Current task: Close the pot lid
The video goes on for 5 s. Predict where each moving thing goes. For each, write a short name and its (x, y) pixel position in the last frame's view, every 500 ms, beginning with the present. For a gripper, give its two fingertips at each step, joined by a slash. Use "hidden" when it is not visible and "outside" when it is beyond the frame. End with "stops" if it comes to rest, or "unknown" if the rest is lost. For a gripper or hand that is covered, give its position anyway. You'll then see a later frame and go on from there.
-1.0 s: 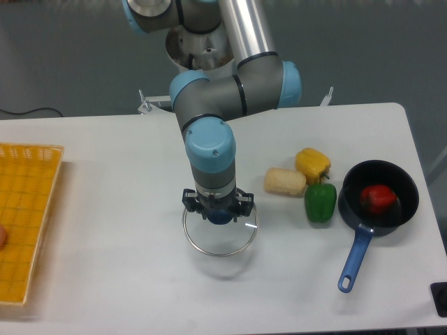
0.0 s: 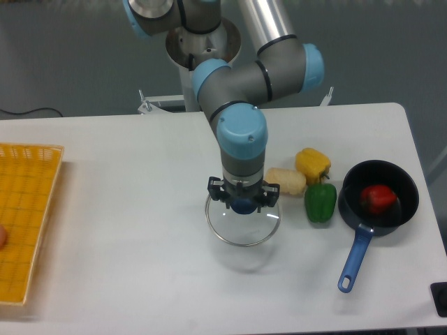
glass lid with blue knob: (243, 216) (267, 203) (292, 190) (316, 178) (338, 172) (353, 174) (364, 177) (374, 180) (379, 184) (382, 188) (381, 193)
gripper: (257, 208)/(233, 205) (272, 200)/(249, 198) (300, 185)/(278, 182) (331, 171)/(308, 168) (352, 165)/(329, 162) (368, 169)/(345, 166) (376, 174)/(353, 171) (389, 174)/(366, 171) (394, 179)/(371, 175) (396, 184)/(372, 180) (395, 188)/(372, 184)

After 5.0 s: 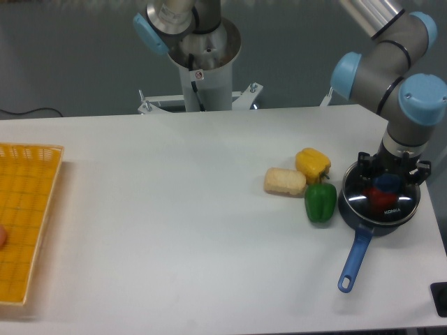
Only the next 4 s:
gripper: (395, 188)/(372, 184) (396, 190)/(373, 187) (397, 190)/(373, 186) (395, 190)/(372, 187) (394, 190)/(371, 187) (401, 190)/(368, 185) (407, 186)/(367, 180) (384, 174)/(343, 167) (333, 178)/(293, 165)

